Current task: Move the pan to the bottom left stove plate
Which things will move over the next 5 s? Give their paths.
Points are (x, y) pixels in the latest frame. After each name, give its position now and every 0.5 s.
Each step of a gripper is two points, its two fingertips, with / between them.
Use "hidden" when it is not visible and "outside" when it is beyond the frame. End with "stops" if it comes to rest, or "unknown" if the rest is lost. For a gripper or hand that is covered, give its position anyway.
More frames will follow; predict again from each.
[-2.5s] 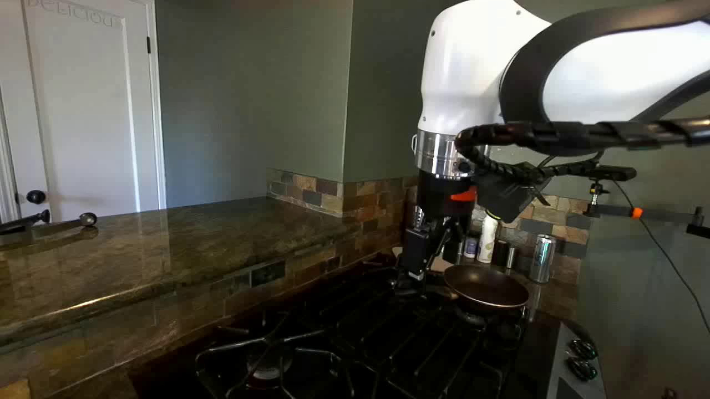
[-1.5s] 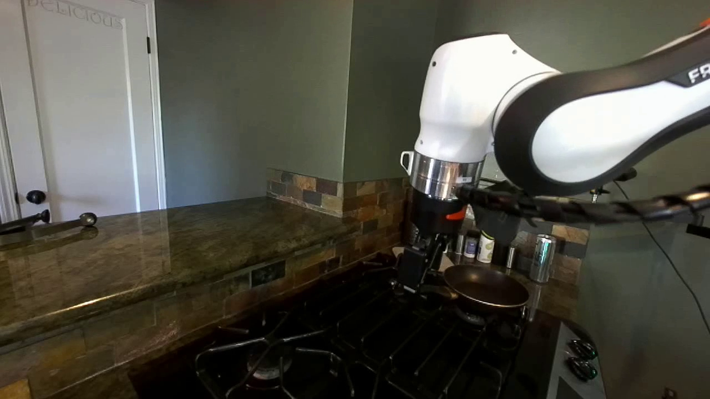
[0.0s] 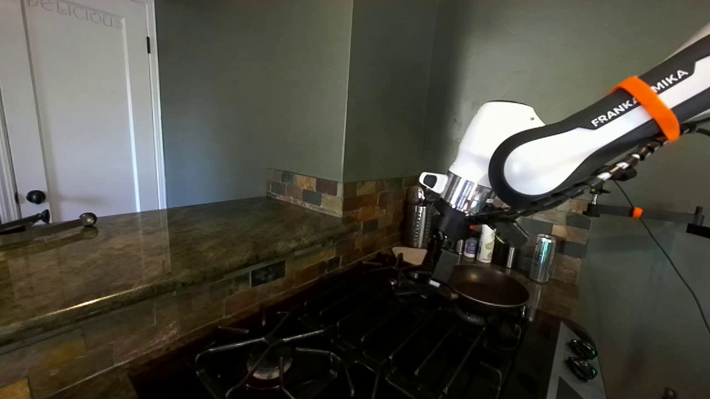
gripper: (425, 270)/(428, 294) (455, 281)/(466, 303) (455, 279)/(466, 301) (450, 269)/(465, 292) (441, 270)/(457, 294) (436, 273)/(451, 295) (432, 278)/(446, 299) (430, 288)/(438, 300) (430, 289)/(435, 296) (428, 288)/(433, 296) (412, 283)/(417, 291)

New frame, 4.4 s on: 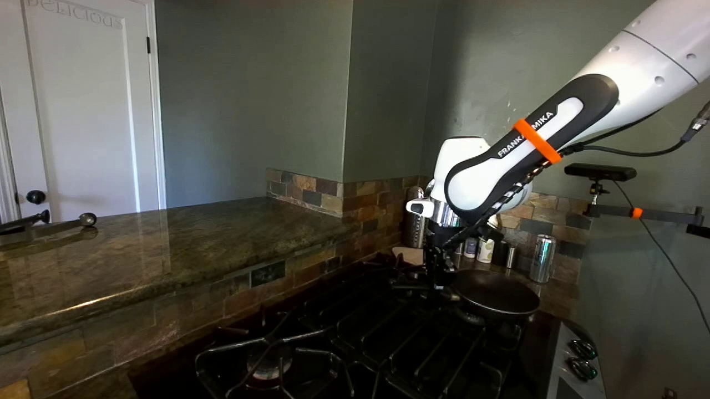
black frying pan: (486, 294) (469, 291) (459, 299) (447, 306) (439, 312) (434, 316) (417, 326) (401, 335) (390, 339) (379, 344) (379, 344)
gripper: (430, 289)/(435, 296) (414, 284)/(420, 292) (405, 289)/(412, 297) (391, 302)/(400, 311) (380, 312)/(390, 322) (380, 313)/(390, 323) (363, 325)/(375, 337) (335, 344)/(347, 357) (314, 359)/(327, 372) stops

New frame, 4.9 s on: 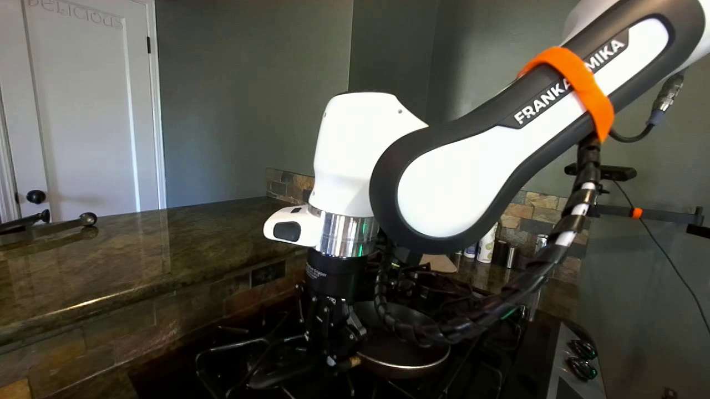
black frying pan: (379, 344) (378, 345) (378, 354) (378, 365) (374, 373) (368, 381) (366, 387) (364, 391) (361, 394) stops
gripper: (314, 359)/(327, 372) (314, 359)/(327, 373) (311, 371)/(323, 387) (307, 380)/(319, 397) (297, 384)/outside outside outside outside outside outside (250, 398)/outside

